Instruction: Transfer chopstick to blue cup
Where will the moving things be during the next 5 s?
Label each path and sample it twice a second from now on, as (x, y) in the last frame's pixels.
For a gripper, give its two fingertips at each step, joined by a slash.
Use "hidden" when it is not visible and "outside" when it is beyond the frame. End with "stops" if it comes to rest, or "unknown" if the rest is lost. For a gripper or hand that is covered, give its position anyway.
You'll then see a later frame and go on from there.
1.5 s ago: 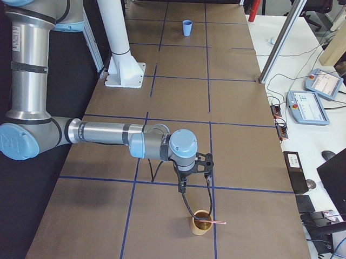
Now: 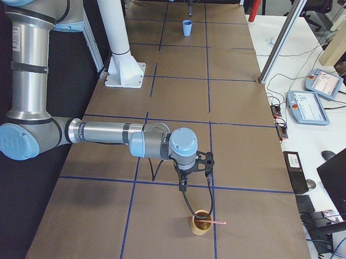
blue cup: (187, 28) (187, 28) (187, 28) (187, 28) (187, 28) (187, 25) (187, 21) (187, 38) (186, 55) (185, 69) (185, 70)
robot's left gripper: (190, 12)/(190, 16) (189, 15)/(189, 20) (189, 18)/(188, 23) (189, 20)/(188, 25) (188, 22)/(188, 26) (186, 23)/(186, 24) (186, 17)/(186, 17) (186, 31)/(186, 31) (186, 53)/(186, 54) (184, 64)/(185, 65) (184, 66)/(184, 67)

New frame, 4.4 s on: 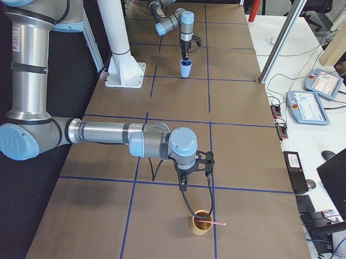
robot's left gripper: (184, 63)/(185, 63) (184, 66)/(184, 67) (184, 64)/(185, 68) (183, 59)/(186, 65) (180, 43)/(182, 49) (189, 27)/(191, 32) (198, 10)/(198, 16) (199, 3)/(199, 8) stops
robot's right gripper: (186, 165)/(184, 185) (186, 165)/(185, 185) (186, 165)/(185, 185) (187, 165)/(185, 185) (187, 161)/(186, 181) (187, 167)/(186, 187) (191, 180)/(191, 201) (206, 192)/(205, 215) (218, 203)/(217, 227) (219, 210)/(217, 233) (219, 207)/(218, 230)

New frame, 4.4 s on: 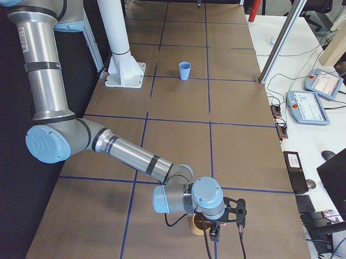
pink chopstick: (210, 222) (210, 222) (210, 222) (211, 220) (214, 217) (219, 187) (225, 152) (232, 118) (220, 94) (206, 71) (192, 51)
robot's left gripper: (199, 2)/(199, 8) (199, 2)/(199, 7) (199, 2)/(199, 7) (199, 1)/(198, 7) (198, 0)/(197, 6) (197, 0)/(197, 6) (197, 0)/(197, 6) (197, 1)/(197, 6) (197, 0)/(196, 6) outside/(196, 3) outside/(196, 1)
robot's right gripper: (219, 210)/(217, 234) (218, 208)/(217, 230) (221, 210)/(220, 228) (225, 216)/(225, 221) (232, 215)/(232, 217) (236, 216)/(236, 218) (249, 196)/(249, 198) (254, 113)/(254, 114) (234, 65)/(234, 66) (213, 47)/(213, 48) (203, 42)/(203, 42)

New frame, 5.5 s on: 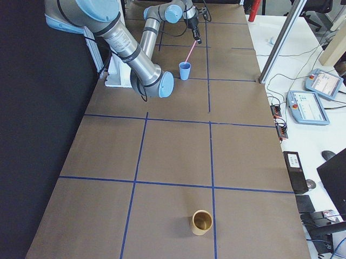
pink chopstick: (191, 52) (191, 58) (191, 64) stops
robot's left gripper: outside/(196, 1) outside/(195, 1) outside/(195, 1) outside/(195, 0) outside outside outside outside/(188, 0) outside stops
robot's right gripper: (200, 44)/(200, 44) (198, 46)/(198, 47) (196, 43)/(197, 49) (198, 47)/(199, 55) (207, 70)/(212, 79) (213, 103)/(220, 117) (203, 143)/(208, 162) (190, 162)/(193, 181) (190, 167)/(191, 186) stops

